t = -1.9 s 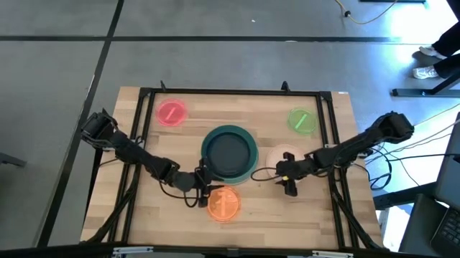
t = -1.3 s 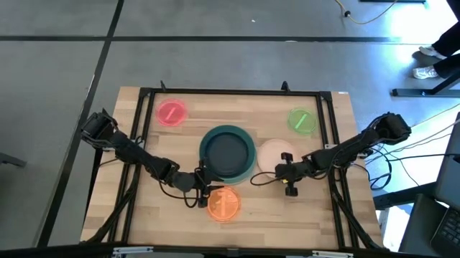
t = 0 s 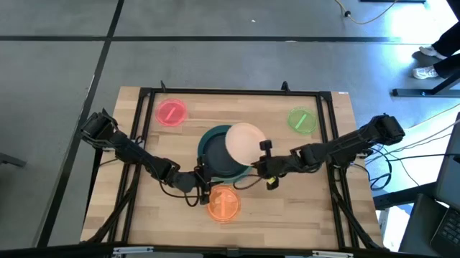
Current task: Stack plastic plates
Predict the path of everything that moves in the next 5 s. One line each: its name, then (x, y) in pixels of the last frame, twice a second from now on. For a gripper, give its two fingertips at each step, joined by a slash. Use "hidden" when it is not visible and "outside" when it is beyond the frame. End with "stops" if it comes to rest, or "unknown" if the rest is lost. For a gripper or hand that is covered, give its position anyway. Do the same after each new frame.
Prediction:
pale cream plate: (246, 144) (234, 148) (227, 151) stops
small translucent green plate: (302, 121) (302, 121) (302, 121) (302, 121) (302, 121) (302, 121) (302, 121) (302, 121) (302, 121) (294, 120) (264, 123)
robot's left gripper: (223, 177)/(224, 182) (211, 176)/(211, 181) (209, 172)/(210, 177) stops
robot's right gripper: (252, 164)/(252, 164) (234, 165)/(234, 165) (233, 169)/(233, 169) (235, 169)/(234, 164) (258, 161)/(257, 154) (280, 133)/(282, 128) (288, 129)/(291, 125) (287, 130)/(290, 126) (289, 128)/(290, 127) (286, 128)/(286, 127) (265, 137)/(265, 136)

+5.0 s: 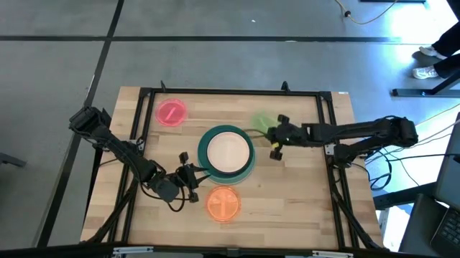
small translucent green plate: (264, 123) (241, 143) (236, 145) (231, 148) stops
robot's left gripper: (210, 170)/(211, 175) (210, 170)/(211, 175) (210, 170)/(211, 174) (210, 170)/(211, 174) (210, 170)/(211, 174) (215, 165)/(216, 170) (196, 142)/(197, 146) (185, 128)/(188, 133) (175, 124)/(180, 131) (176, 120)/(181, 125) (176, 121)/(179, 125)
robot's right gripper: (265, 137)/(265, 136) (251, 157)/(251, 157) (241, 163)/(241, 163) (238, 161)/(238, 161) (237, 163)/(237, 158) (261, 161)/(260, 158) (270, 160)/(269, 157) stops

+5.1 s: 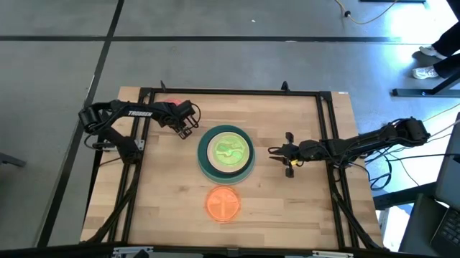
small translucent pink plate: (172, 112) (180, 113) (188, 113) (198, 119) (217, 138) (227, 146) (231, 150) stops
robot's left gripper: (176, 122)/(179, 125) (177, 123)/(177, 123) (180, 124)/(180, 124) (200, 128)/(200, 128) (213, 153)/(213, 153) (230, 166)/(230, 166) (227, 164)/(227, 165) (224, 177)/(224, 183) (211, 193)/(211, 199) (199, 196)/(201, 200) (202, 196)/(204, 200)

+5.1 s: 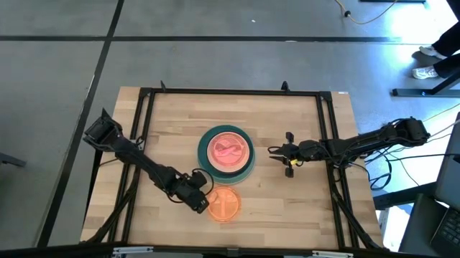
small translucent orange plate: (223, 204) (223, 204) (222, 207) (222, 206) (226, 193) (231, 169) (230, 155) stops
robot's left gripper: (202, 195)/(205, 199) (208, 196)/(210, 199) (209, 196)/(210, 197) (211, 194)/(211, 194) (217, 179)/(217, 179) (222, 146)/(222, 146) (220, 136)/(220, 136) (218, 137)/(219, 138) (216, 134)/(217, 137) (215, 132)/(215, 132) (198, 132)/(198, 132)
robot's right gripper: (269, 156)/(270, 154) (270, 156)/(270, 153) (270, 155)/(270, 152) (270, 155)/(270, 152) (270, 155)/(270, 152) (270, 155)/(270, 152) (270, 155)/(270, 152) (270, 155)/(270, 152) (269, 155)/(270, 152) (272, 145)/(272, 142) (278, 132)/(278, 132)

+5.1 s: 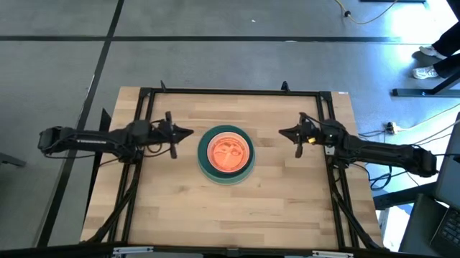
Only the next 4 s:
robot's left gripper: (195, 132)/(195, 132) (185, 131)/(185, 131) stops
robot's right gripper: (279, 132)/(279, 131) (284, 132)/(284, 132) (290, 131)/(290, 131) stops

